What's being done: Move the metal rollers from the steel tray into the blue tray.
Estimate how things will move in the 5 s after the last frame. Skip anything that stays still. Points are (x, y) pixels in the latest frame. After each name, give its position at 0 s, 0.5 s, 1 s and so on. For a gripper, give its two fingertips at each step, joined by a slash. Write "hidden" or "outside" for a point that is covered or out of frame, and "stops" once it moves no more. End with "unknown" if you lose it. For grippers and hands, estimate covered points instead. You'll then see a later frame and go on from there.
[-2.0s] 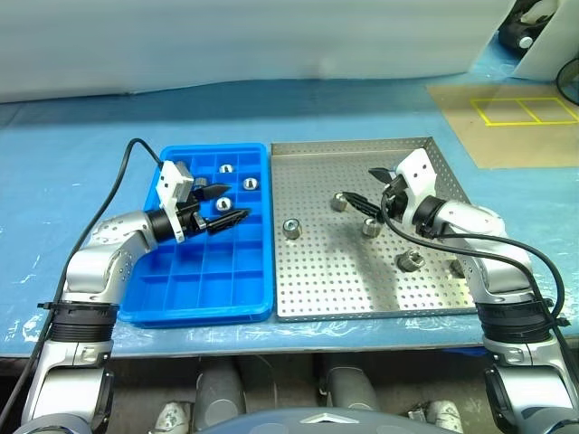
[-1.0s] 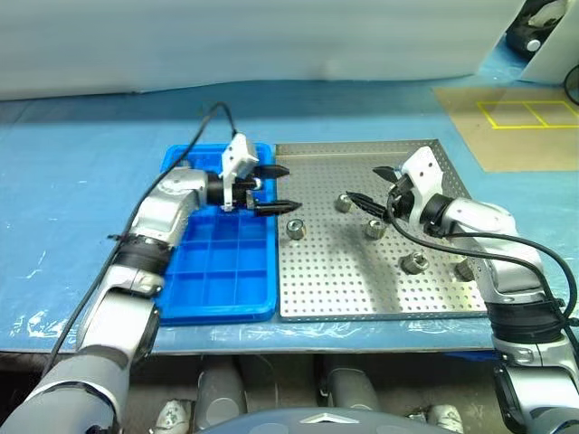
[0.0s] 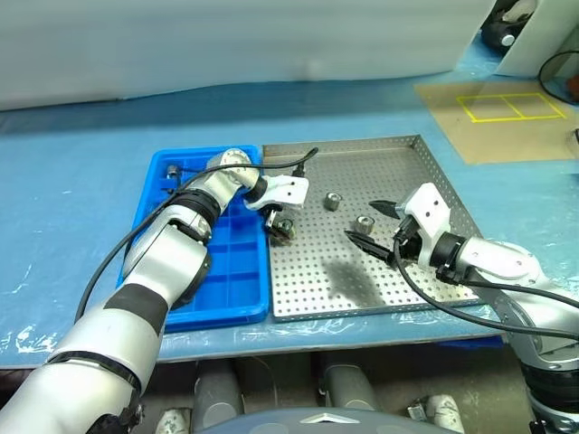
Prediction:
metal roller: (332, 202) (328, 200) (330, 202) (331, 201) (331, 201) (326, 199) (322, 198) (324, 198) (332, 184) (271, 190) (196, 216)
metal roller: (285, 229) (282, 225) (289, 226) (286, 227) (284, 227) (281, 227) (279, 228) (283, 226) (287, 225) (295, 226) (307, 227)
left gripper: (293, 217)/(288, 241) (295, 212)/(289, 239) (326, 195)/(322, 228) (330, 195)/(333, 218) (333, 198)/(344, 212) (330, 195)/(338, 207) (328, 193)/(333, 203) (330, 193)/(336, 203) (343, 180)/(349, 190) (281, 184)/(291, 195) (204, 207)/(218, 221)
right gripper: (369, 203)/(344, 231) (367, 201)/(341, 229) (366, 201)/(340, 228) (370, 203)/(344, 231) (375, 205)/(349, 232) (377, 204)/(351, 231) (377, 203)/(352, 231) (379, 191)/(352, 218) (374, 188)/(346, 212) (331, 183)/(312, 212) (285, 180)/(276, 212)

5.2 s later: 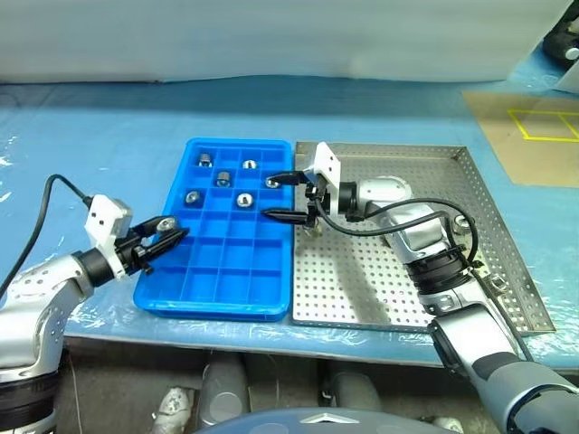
metal roller: (166, 226) (165, 244) (172, 252) hidden (149, 270) (137, 282) (124, 295) (116, 304) hidden hidden hidden
metal roller: hidden hidden hidden (380, 231) (367, 226) (346, 219) (334, 215) (326, 214) (309, 206) (283, 195) (241, 207)
metal roller: hidden hidden hidden (420, 265) (407, 257) (386, 246) (374, 240) (366, 237) (370, 238) (376, 241) (389, 247)
metal roller: (312, 227) (311, 226) (305, 224) (302, 224) (289, 225) hidden hidden hidden hidden (261, 226) (287, 225)
metal roller: (494, 285) (490, 283) (482, 278) hidden (448, 255) hidden hidden (412, 227) (417, 230) (425, 236) (460, 260)
left gripper: (174, 217)/(189, 231) (170, 227)/(189, 241) (175, 217)/(202, 236) (242, 184)/(261, 208) (332, 183)/(344, 211) (359, 197)/(373, 223) (346, 202)/(361, 223) (337, 205)/(348, 220) (324, 197)/(333, 212) (305, 183)/(311, 201) (262, 192)/(271, 212)
right gripper: (267, 178)/(261, 212) (265, 183)/(258, 218) (272, 180)/(265, 213) (316, 164)/(299, 194) (374, 169)/(346, 195) (409, 184)/(374, 206) (416, 186)/(380, 208) (418, 184)/(381, 206) (403, 177)/(369, 201) (383, 168)/(352, 193) (333, 158)/(310, 186)

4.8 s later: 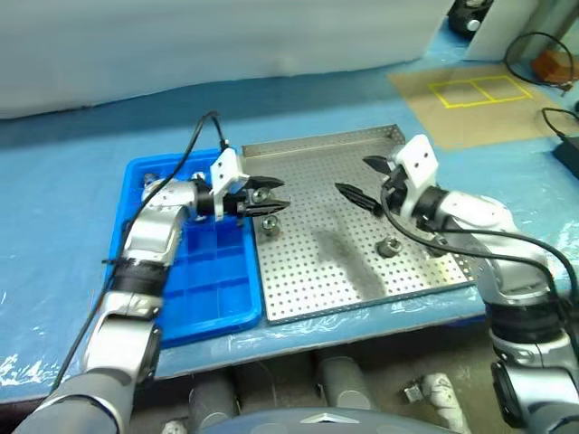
metal roller: hidden (179, 253) (184, 251) (178, 251) (176, 251) (177, 251) (177, 251) hidden (140, 279) (130, 291) (121, 302)
metal roller: (261, 196) (210, 223) (194, 219) (193, 187) (203, 214) (210, 222) (211, 225) hidden (177, 238) (166, 247) (156, 255)
metal roller: (389, 247) hidden hidden hidden hidden hidden hidden (408, 258) (389, 248) (380, 243) (370, 238)
metal roller: (271, 225) (311, 225) (315, 224) (309, 223) (307, 223) (307, 223) (305, 222) (289, 223) (271, 227) (262, 227) (253, 228)
metal roller: (438, 246) (493, 282) (495, 285) (489, 280) (487, 278) (487, 279) (487, 278) hidden hidden hidden hidden
left gripper: (284, 183)/(290, 203) (228, 205)/(241, 225) (207, 202)/(223, 219) (207, 167)/(223, 182) (214, 199)/(228, 212) (221, 186)/(236, 203) (263, 154)/(281, 173) (323, 167)/(333, 190) (359, 205)/(365, 231) (360, 210)/(368, 235) (362, 214)/(372, 238)
right gripper: (363, 159)/(335, 184) (289, 156)/(274, 187) (271, 161)/(261, 193) (281, 164)/(268, 196) (288, 165)/(274, 196) (288, 164)/(275, 196) (306, 161)/(287, 191) (367, 172)/(339, 196) (414, 200)/(379, 221) (426, 212)/(390, 233) (438, 224)/(401, 245)

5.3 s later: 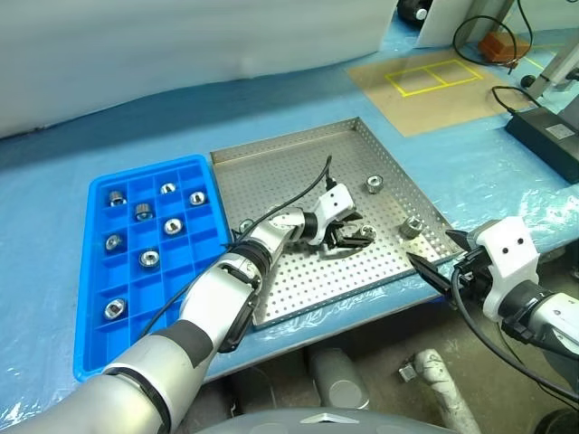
metal roller: (115, 309) (113, 313) (113, 315) (113, 315) (122, 305) (155, 276) (185, 255) stops
metal roller: (149, 259) (147, 262) (147, 263) (147, 263) (147, 263) hidden (223, 223) stops
metal roller: (365, 235) (365, 236) (366, 237) (381, 215) (360, 197) (282, 204) (227, 216) (200, 241) (190, 262) (199, 277) (203, 284)
metal roller: (248, 228) (248, 228) (248, 228) hidden hidden (288, 227) (318, 226) stops
metal roller: (412, 227) (411, 227) (411, 227) (411, 227) (412, 227) hidden (500, 287) (496, 287) (494, 287) (494, 287) hidden
left gripper: (363, 217)/(374, 241) (362, 222)/(372, 246) (362, 227)/(372, 247) (376, 206)/(387, 225) (354, 189)/(366, 209) (277, 197)/(289, 214) (221, 210)/(236, 226) (193, 236)/(209, 252) (182, 257)/(198, 275) (187, 257)/(205, 286) (216, 222)/(235, 260)
right gripper: (445, 231)/(407, 252) (444, 226)/(405, 247) (441, 223)/(402, 244) (427, 209)/(390, 230) (393, 185)/(360, 208) (336, 164)/(313, 191) (294, 162)/(277, 192) (286, 167)/(271, 198) (284, 170)/(270, 200) (287, 169)/(273, 201) (305, 176)/(290, 207)

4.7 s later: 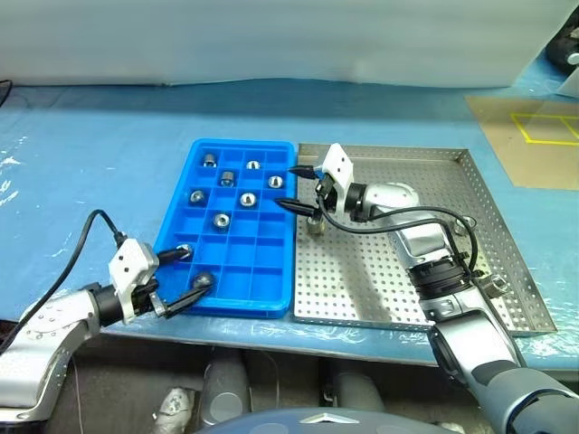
metal roller: (204, 282) (203, 286) (199, 280) (201, 282) (199, 279) (201, 279) (204, 279) (207, 277) (209, 276) (199, 281) (184, 294)
metal roller: (316, 224) (313, 224) (308, 223) (308, 223) (306, 224) (282, 224) (258, 224) (241, 234) (244, 248) (231, 254) (214, 260)
metal roller: (494, 287) hidden (486, 279) (486, 278) (485, 278) (487, 281) (490, 285) (494, 289) (496, 291) hidden (454, 260)
left gripper: (189, 251)/(211, 288) (234, 202)/(251, 242) (265, 212)/(280, 249) (262, 212)/(277, 249) (261, 212)/(275, 249) (230, 221)/(248, 257) (198, 229)/(220, 265) (185, 237)/(210, 273) (199, 226)/(222, 262) (265, 194)/(278, 231) (336, 196)/(339, 235)
right gripper: (288, 169)/(274, 201) (317, 181)/(301, 211) (310, 194)/(296, 224) (308, 211)/(294, 237) (307, 215)/(294, 232) (283, 215)/(273, 234) (260, 215)/(252, 237) (242, 219)/(234, 246) (242, 213)/(240, 245) (317, 171)/(300, 199) (425, 177)/(392, 194)

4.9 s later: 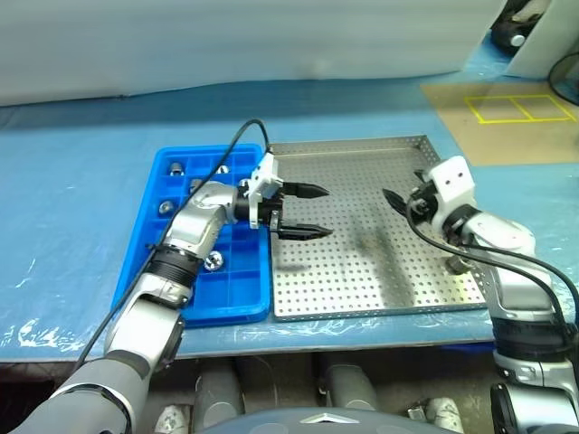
metal roller: hidden (136, 282) (131, 288) (131, 289) (122, 297) (117, 302) (116, 304) (126, 297) (135, 289) (141, 284) (142, 283)
metal roller: hidden (172, 241) (167, 244) (167, 246) (157, 252) (152, 255) (152, 256) (162, 251) (168, 247) hidden hidden
metal roller: (459, 264) (434, 244) (430, 241) (428, 240) (427, 232) (425, 229) (429, 229) (440, 233) (448, 238) (449, 244) (450, 245)
left gripper: (329, 193)/(333, 231) (361, 210)/(361, 251) (354, 217)/(355, 257) (352, 218)/(354, 259) (350, 218)/(353, 259) (348, 218)/(351, 260) (339, 218)/(344, 260) (333, 216)/(339, 258) (330, 214)/(337, 254) (326, 213)/(334, 253) (324, 212)/(332, 252)
right gripper: (414, 171)/(383, 189) (467, 203)/(428, 213) (448, 227)/(419, 236) (439, 232)/(416, 241) (440, 226)/(418, 240) (439, 223)/(417, 238) (416, 191)/(399, 198) (393, 167)/(379, 171) (397, 168)/(380, 176) (402, 176)/(382, 185) (408, 185)/(390, 195)

